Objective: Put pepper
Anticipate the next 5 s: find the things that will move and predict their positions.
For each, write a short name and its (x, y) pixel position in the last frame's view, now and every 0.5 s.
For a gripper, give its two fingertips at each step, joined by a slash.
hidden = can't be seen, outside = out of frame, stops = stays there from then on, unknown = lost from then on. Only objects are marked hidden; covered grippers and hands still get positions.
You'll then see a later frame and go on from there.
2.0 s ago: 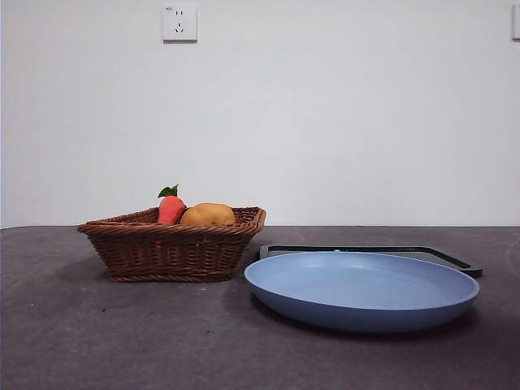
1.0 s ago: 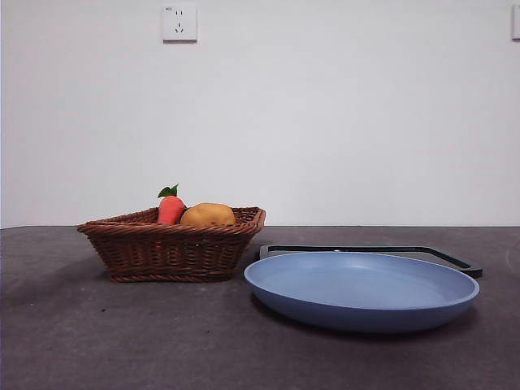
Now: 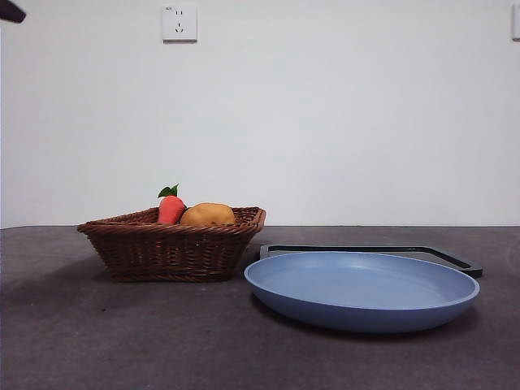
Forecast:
blue plate: (362, 291) (362, 291) (362, 291) (363, 287) (382, 218) (413, 94) (423, 61) (424, 61) (420, 73) (392, 131) (360, 184)
green pepper: hidden hidden hidden hidden hidden hidden hidden hidden (187, 198) (222, 134) (302, 98)
left gripper: (24, 18)/(61, 0) (19, 24)/(57, 0) (19, 24)/(57, 0) (23, 27)/(60, 3) (72, 77)/(118, 48) (152, 172)/(196, 163) (170, 226)/(213, 224) (168, 236)/(198, 236) (172, 214)/(199, 217) (211, 142)/(241, 141) (292, 112)/(325, 104)
right gripper: outside (490, 95)/(518, 109) (432, 249)/(476, 263) (434, 283)/(469, 280) (457, 203)/(477, 204) (506, 80)/(511, 86) (518, 46)/(518, 54) (518, 46)/(518, 54) (517, 59)/(518, 67) (480, 122)/(493, 127) (440, 181)/(452, 183)

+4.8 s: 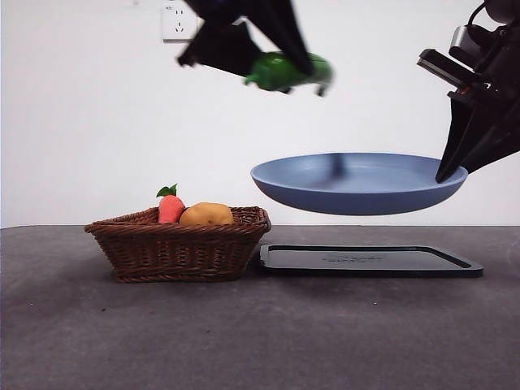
blue plate: (359, 184) (362, 185) (362, 186) (365, 182) (385, 175) (382, 218) (376, 247) stops
green pepper: (288, 71) (325, 142) (341, 171) (345, 170) (385, 168) (386, 214) (381, 244) stops
left gripper: (280, 88)/(314, 75) (311, 154)/(344, 154) (315, 178)/(355, 184) (261, 63)/(305, 68) outside outside outside outside outside outside outside
right gripper: (439, 181)/(451, 182) (443, 181)/(455, 184) (445, 180)/(458, 184) (448, 177)/(461, 183) (459, 170)/(467, 179) (450, 216)/(456, 225) (440, 229)/(457, 239) (437, 208)/(466, 220) outside outside outside

